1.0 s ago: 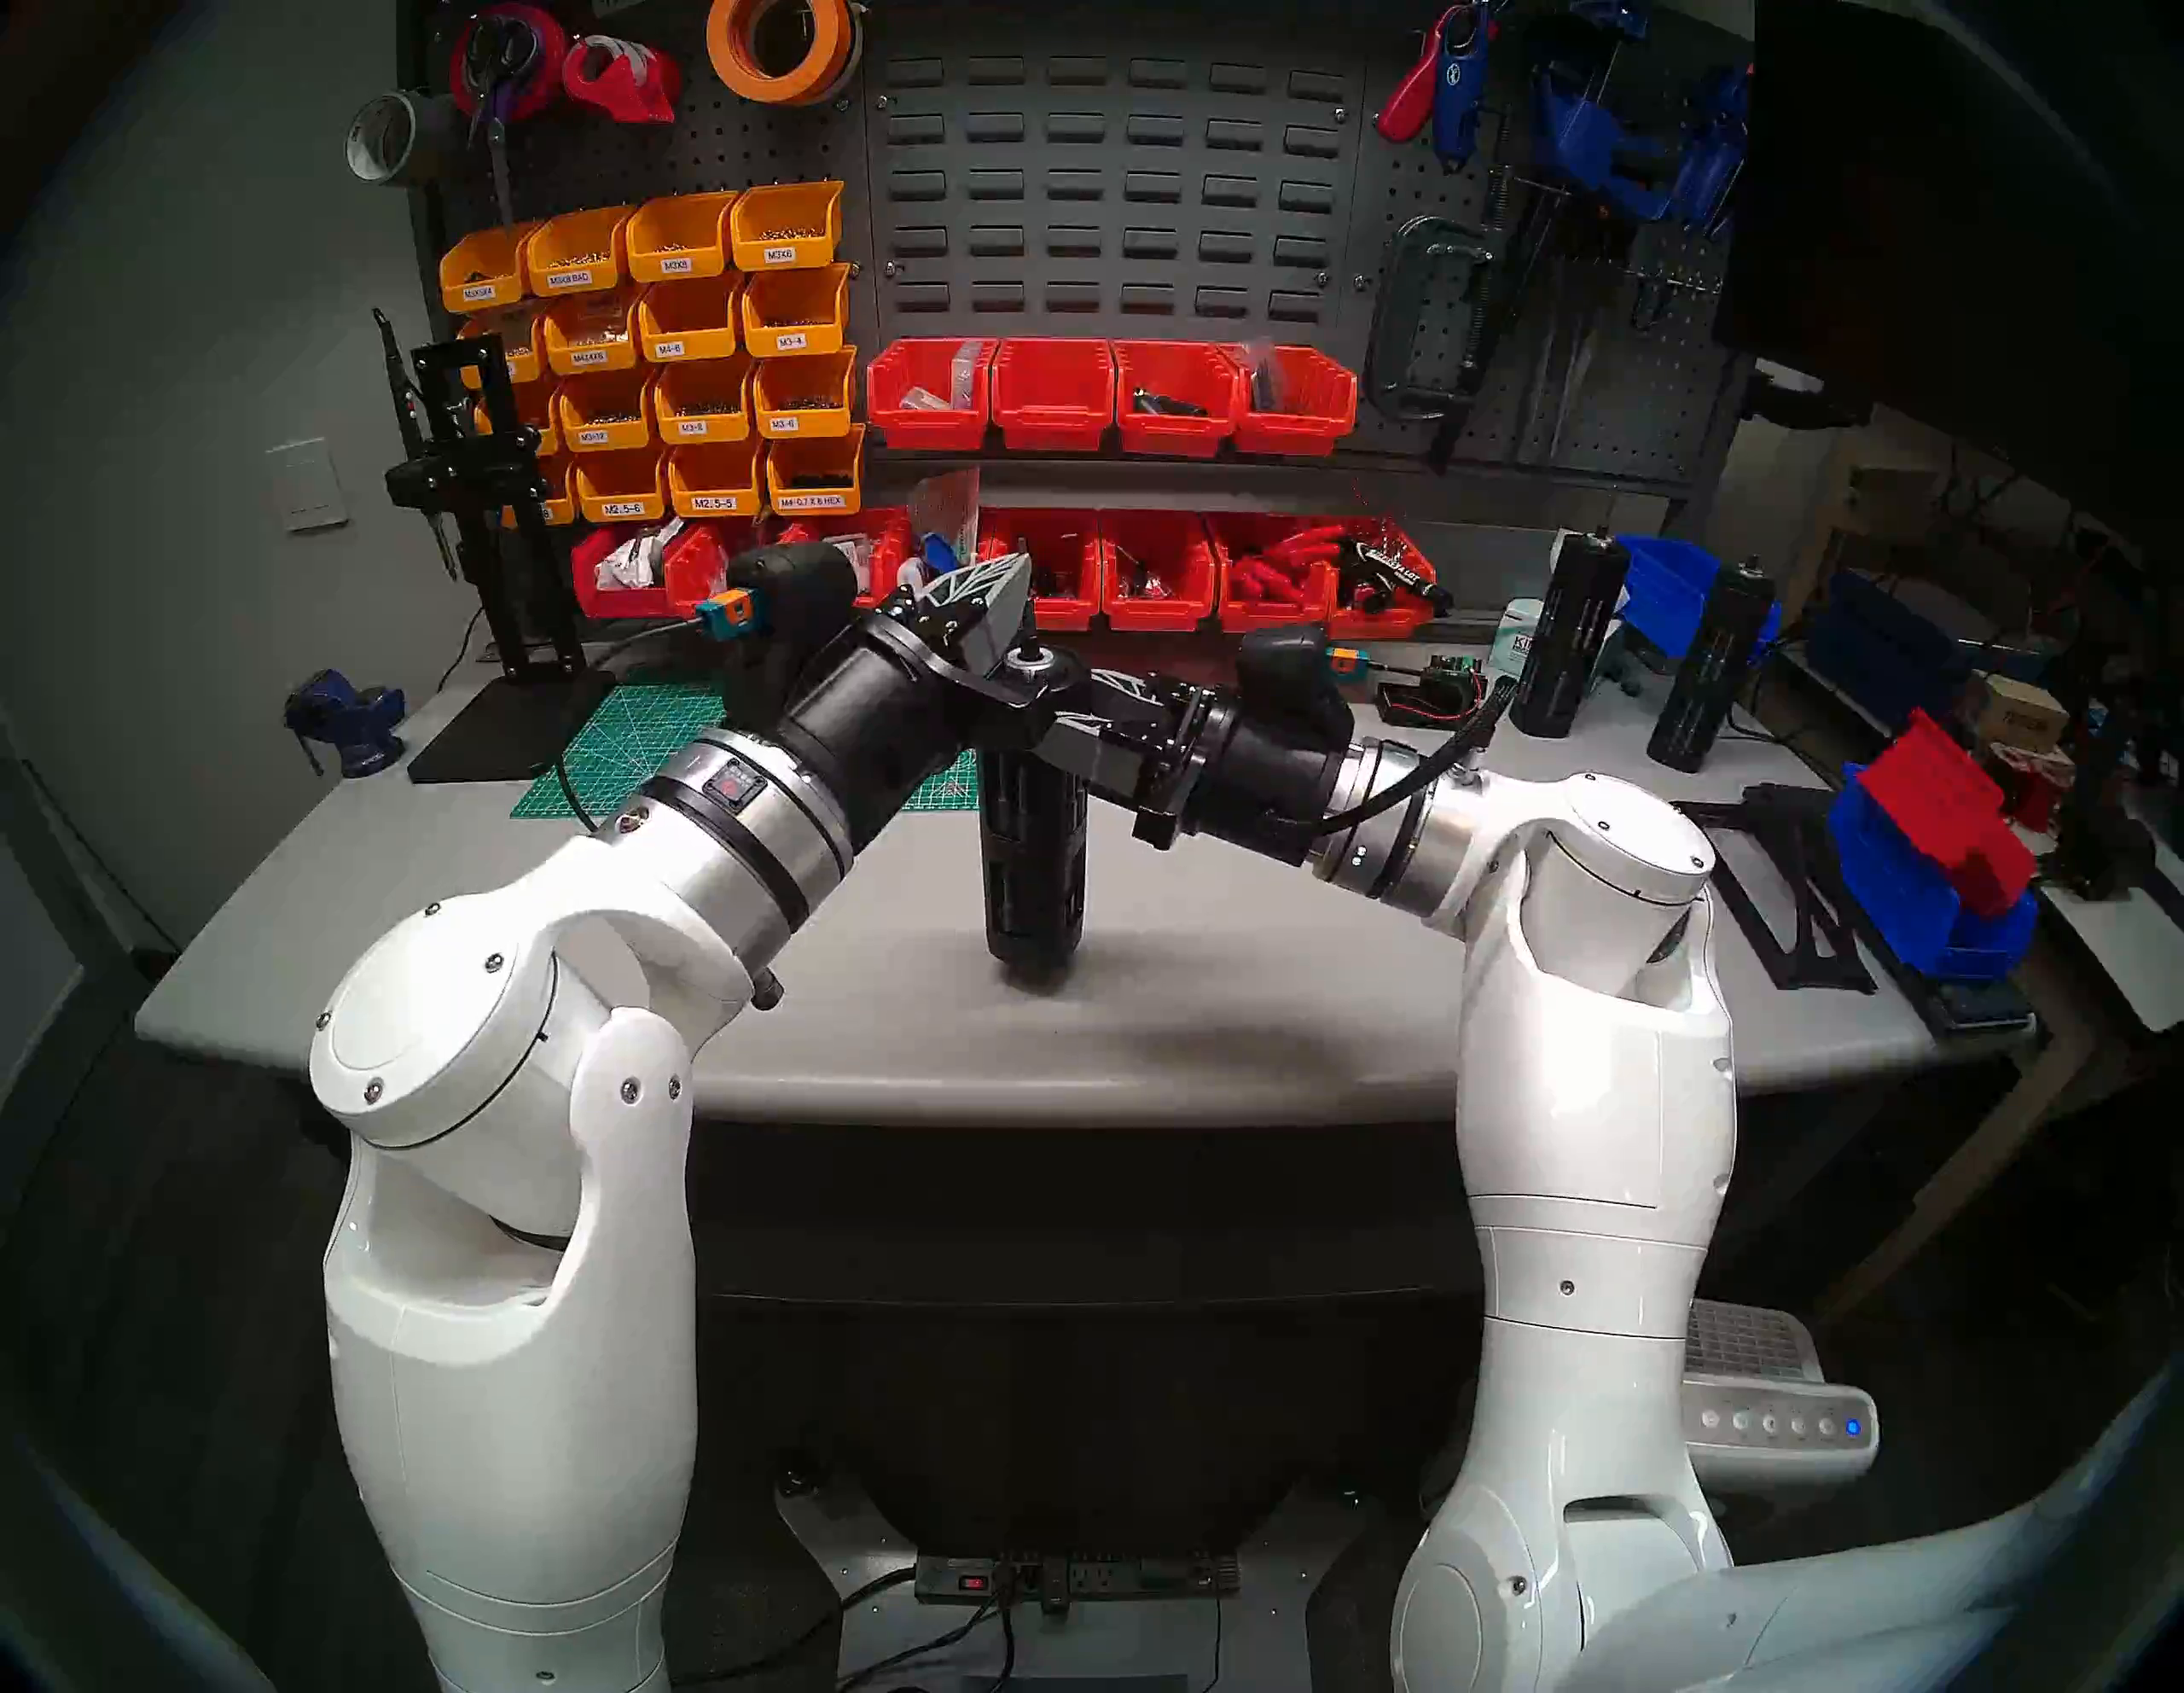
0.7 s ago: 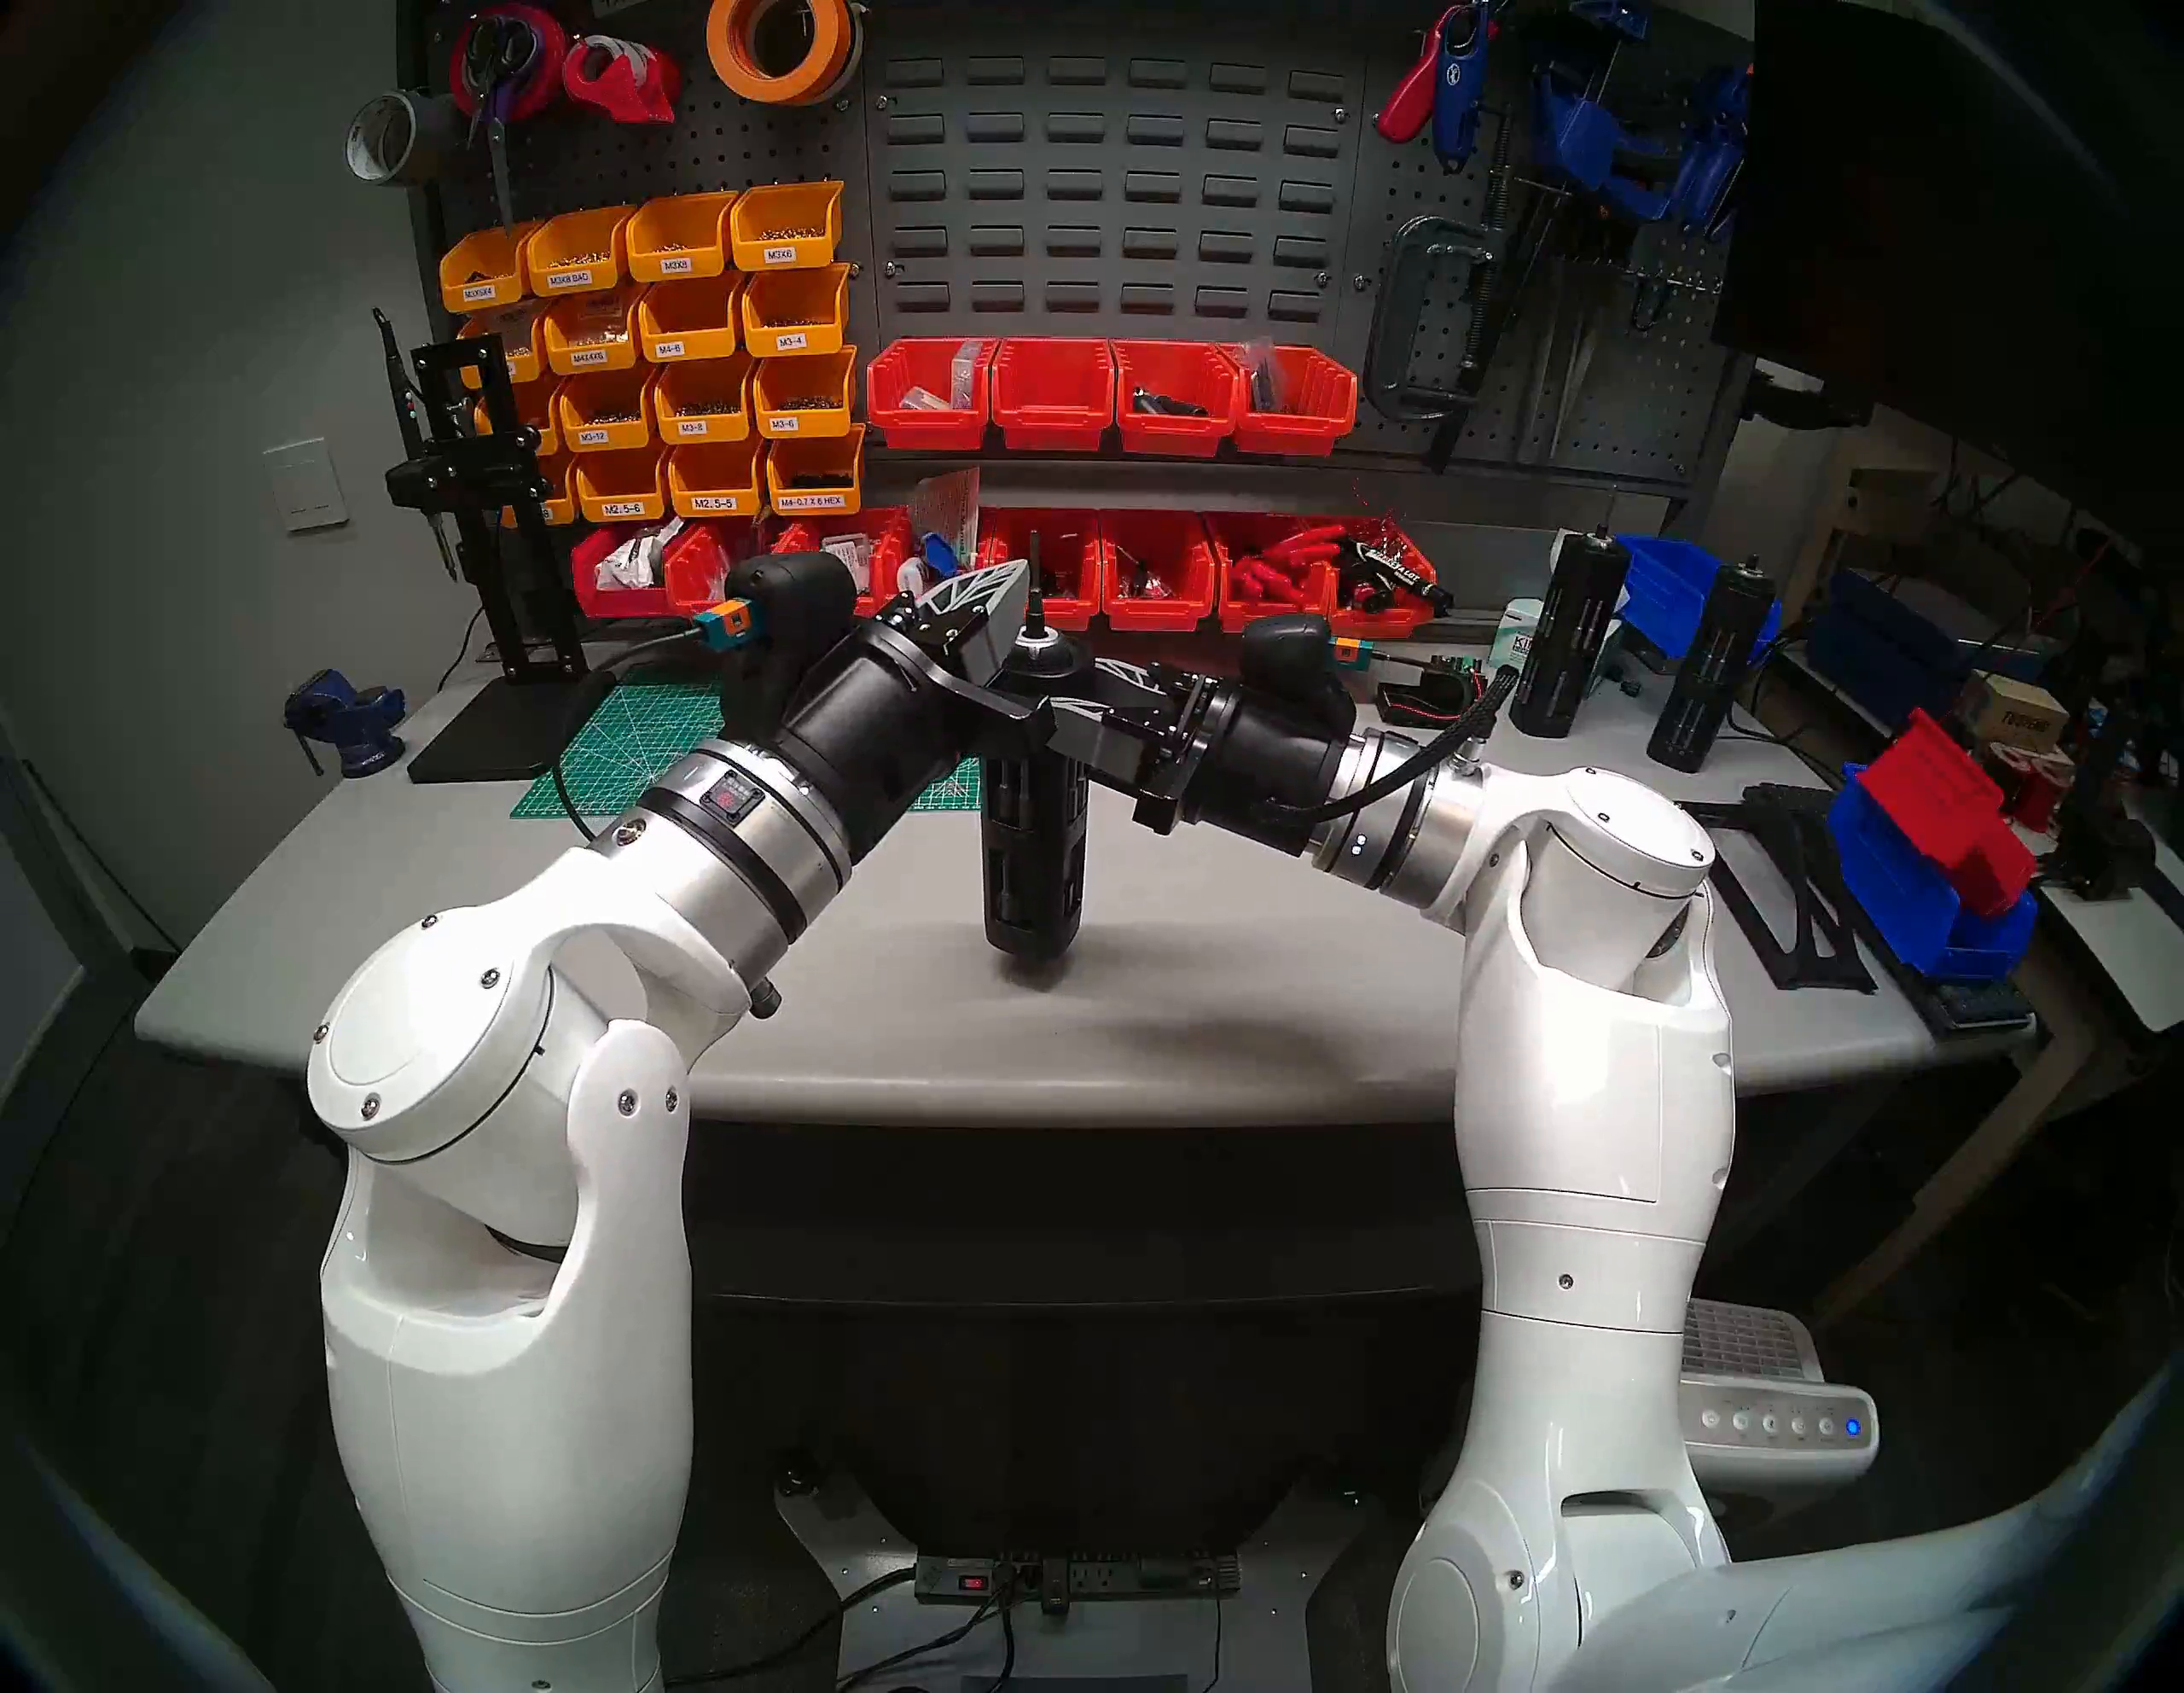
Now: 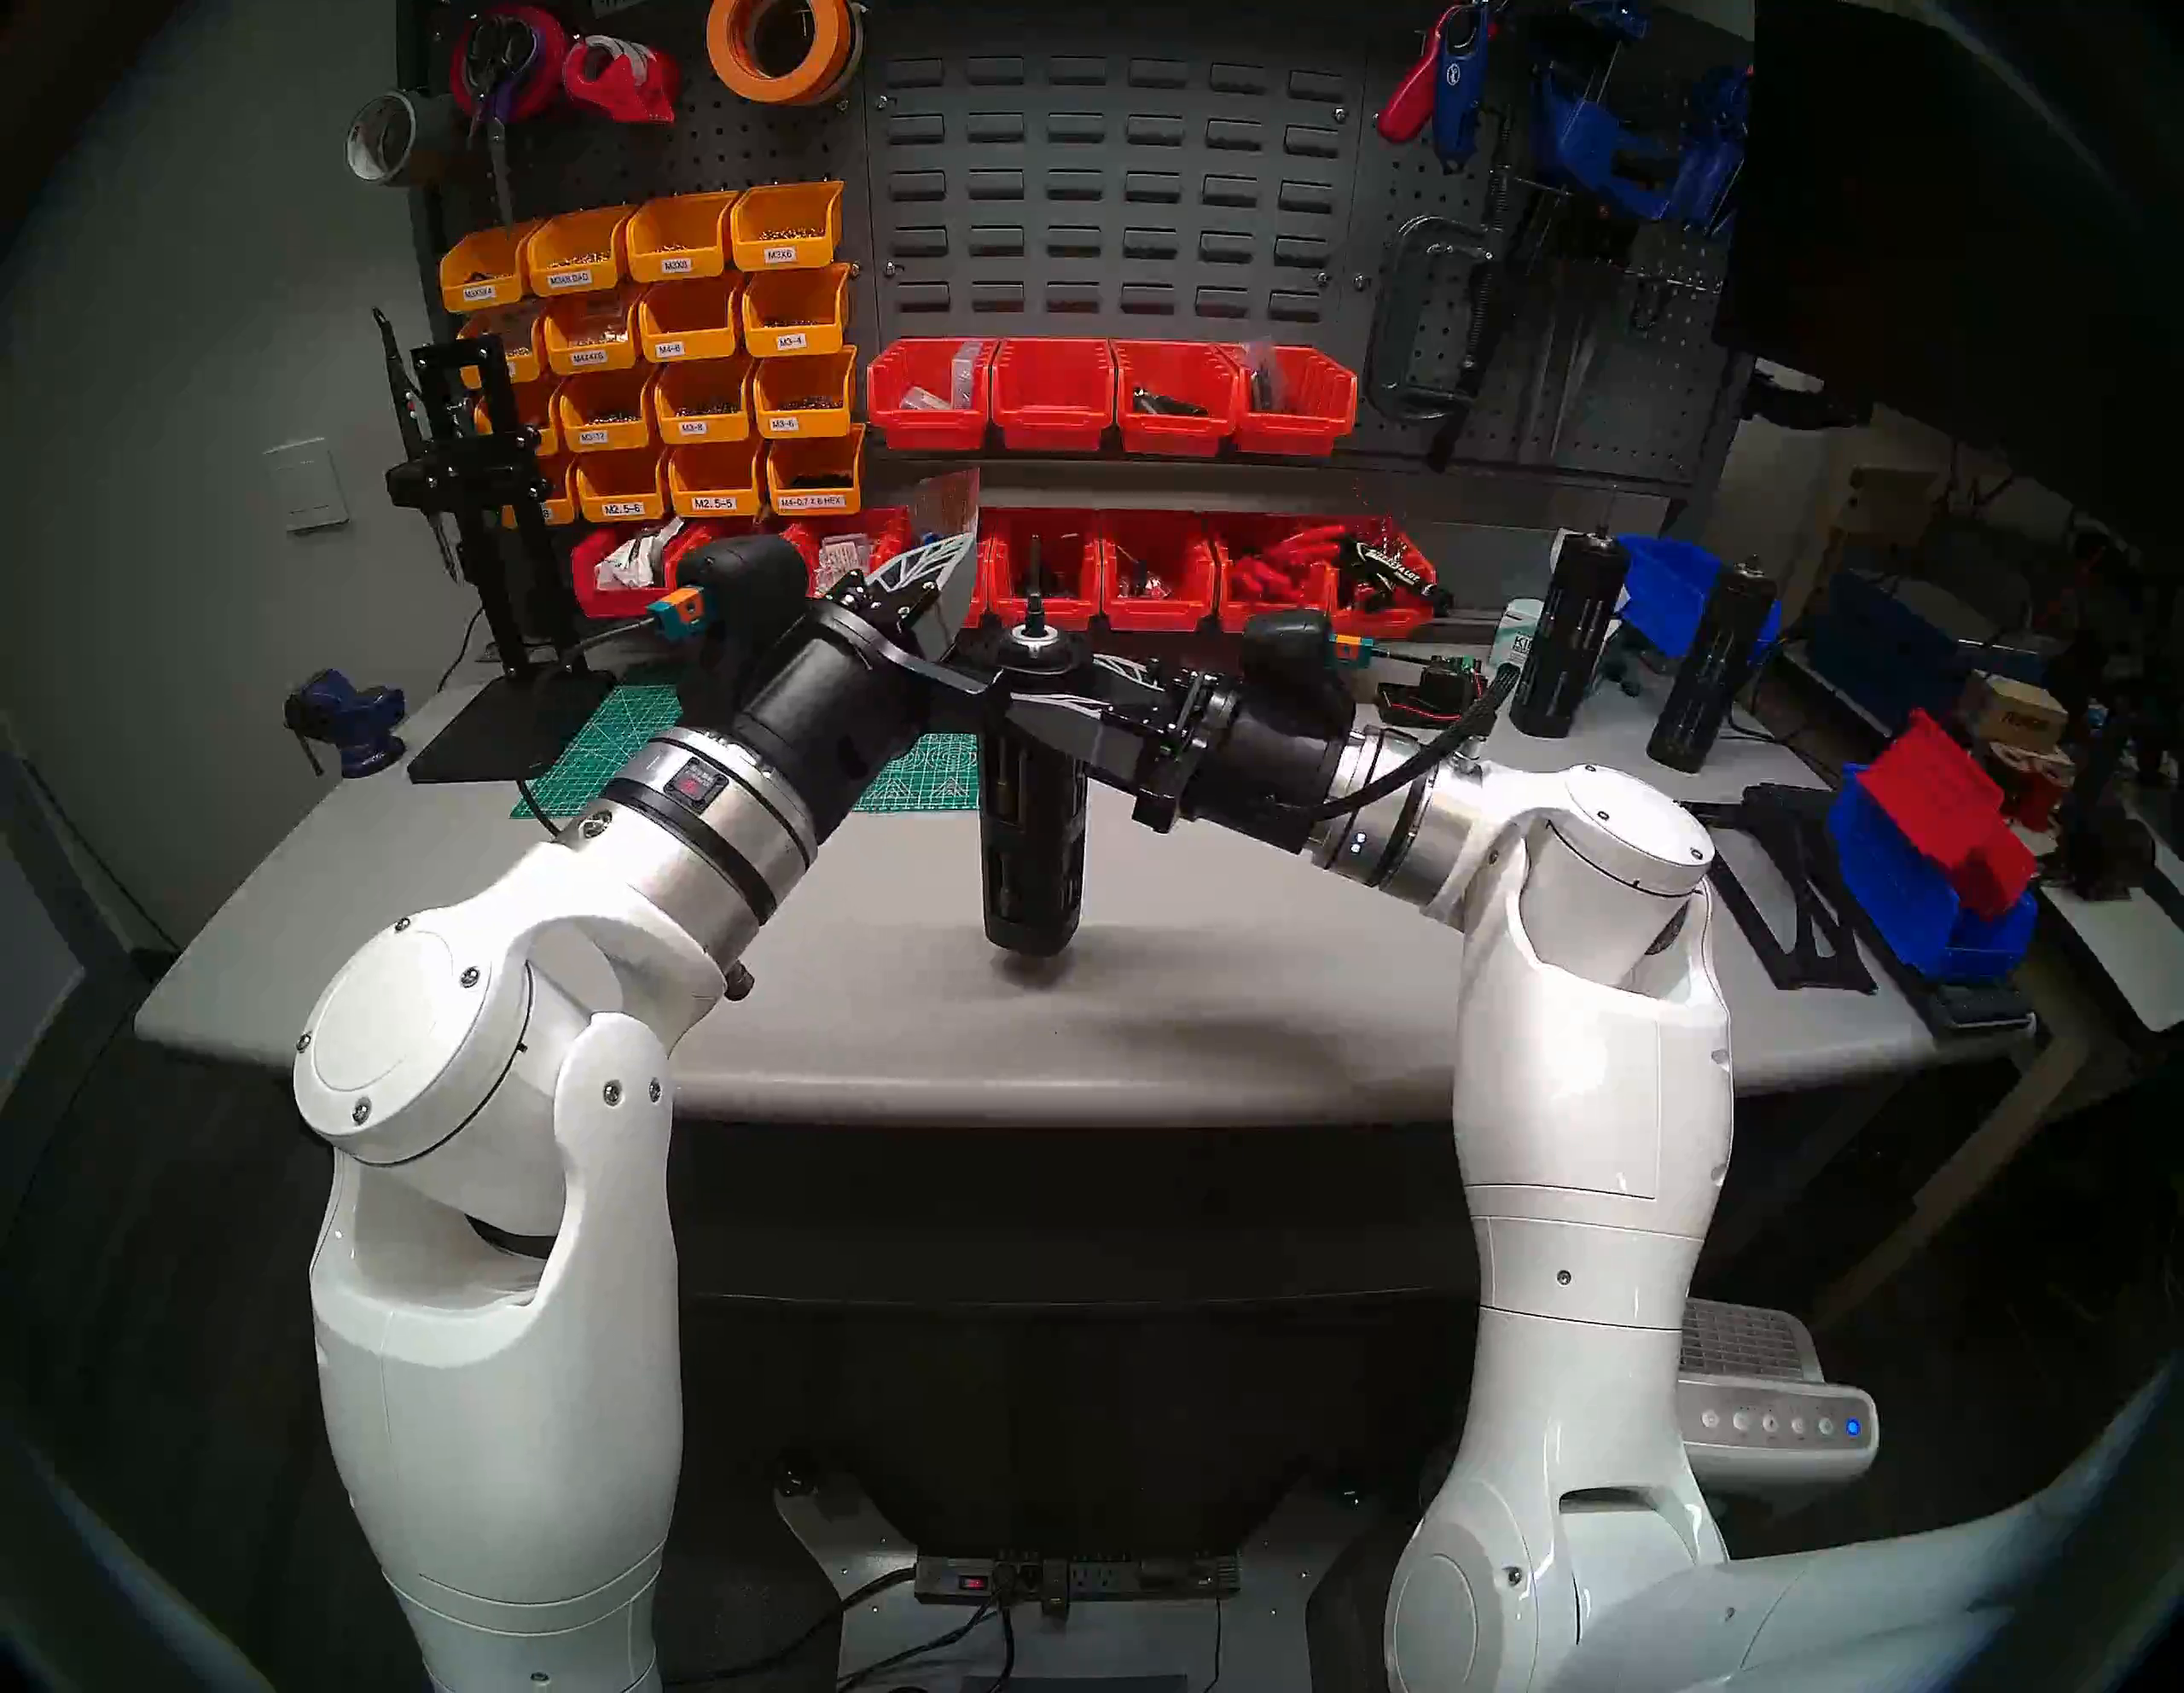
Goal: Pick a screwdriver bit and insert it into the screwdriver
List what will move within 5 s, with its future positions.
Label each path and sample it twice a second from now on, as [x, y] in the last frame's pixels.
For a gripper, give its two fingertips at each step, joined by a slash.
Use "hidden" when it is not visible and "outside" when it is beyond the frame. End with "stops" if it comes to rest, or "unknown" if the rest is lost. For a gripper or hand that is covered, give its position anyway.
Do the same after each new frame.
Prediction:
black cylindrical electric screwdriver: [1034, 788] [1053, 779] [1073, 770] [1092, 761] [1088, 771] [1079, 791] stops
robot's left gripper: [914, 577]/[920, 578] [815, 562]/[926, 585] [705, 587]/[846, 607] [678, 631]/[823, 649] [673, 639]/[820, 655] [673, 637]/[820, 652] [676, 636]/[823, 653] [679, 633]/[827, 651] [675, 626]/[822, 641] [678, 611]/[825, 625] [654, 603]/[805, 622]
robot's right gripper: [1101, 694]/[1082, 715] [1129, 690]/[1109, 711] [1151, 682]/[1129, 701] [1160, 672]/[1137, 691] [1154, 684]/[1131, 702] [1138, 709]/[1117, 728] [1138, 718]/[1116, 738] [1143, 715]/[1112, 746] [1161, 687]/[1106, 743] [1208, 623]/[1152, 682] [1406, 574]/[1334, 620]

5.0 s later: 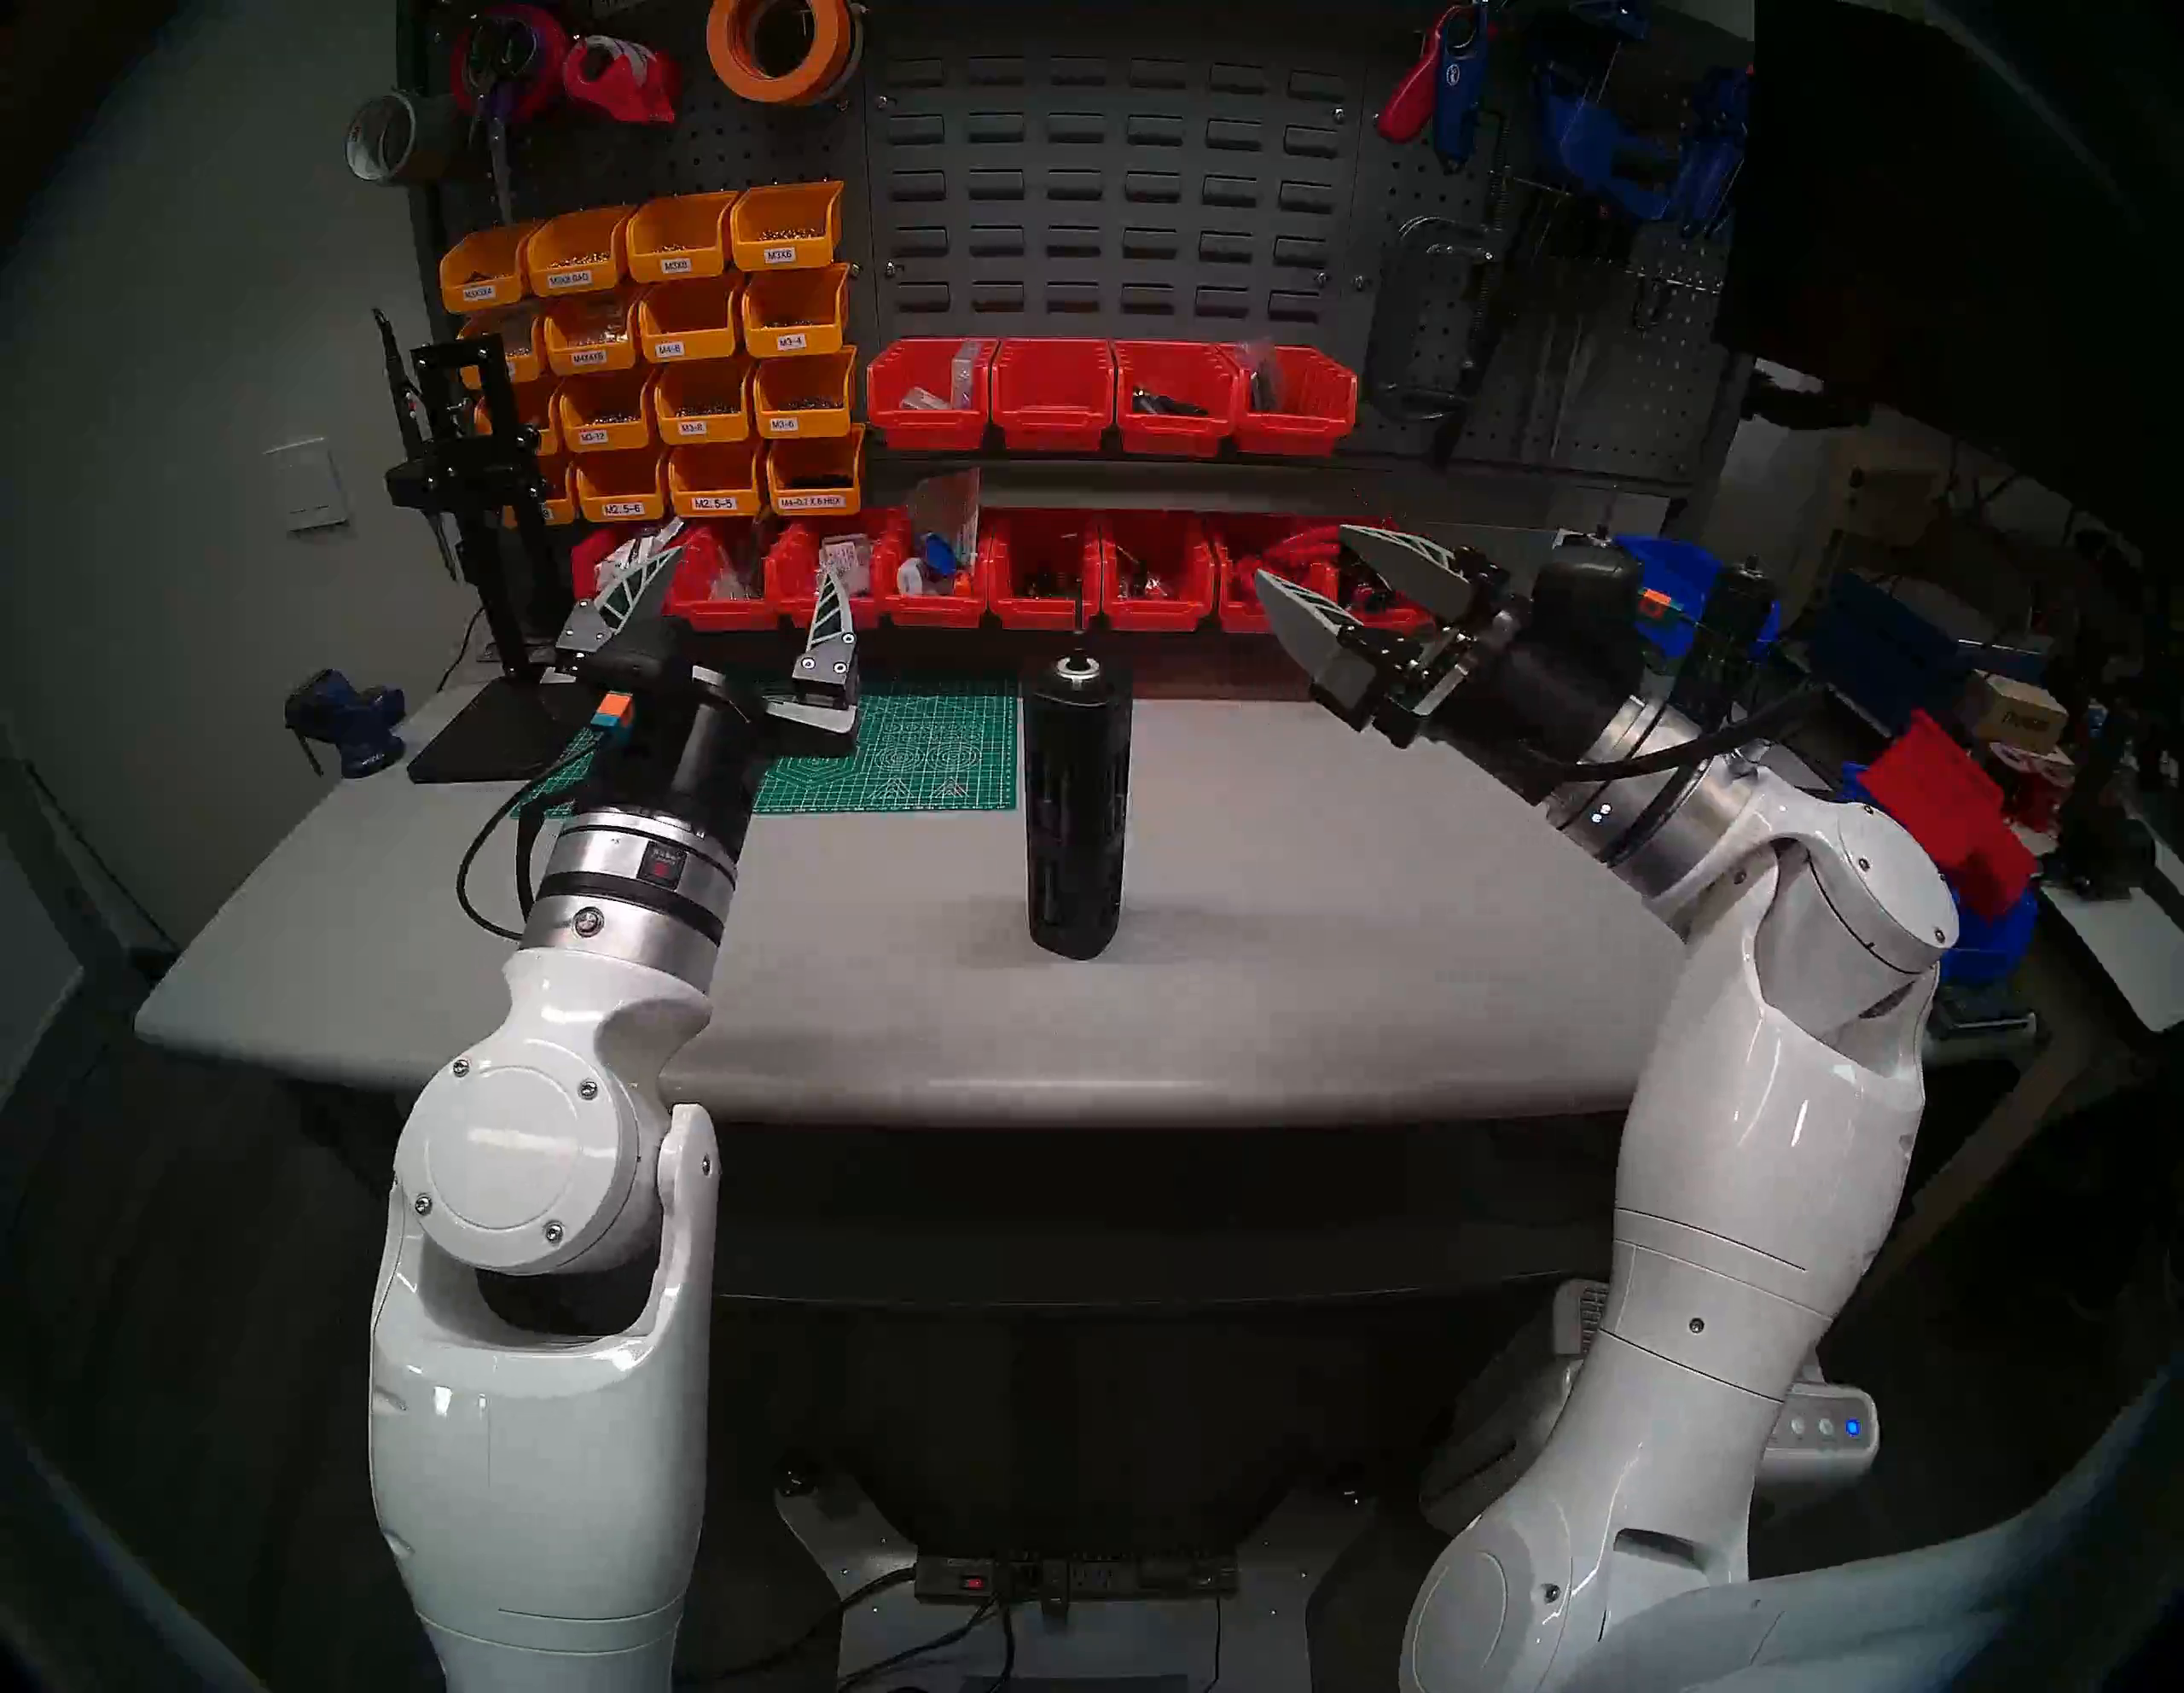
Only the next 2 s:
robot's right gripper: [1406, 574]/[1334, 620] [1463, 607]/[1379, 645] [1484, 635]/[1394, 664] stops

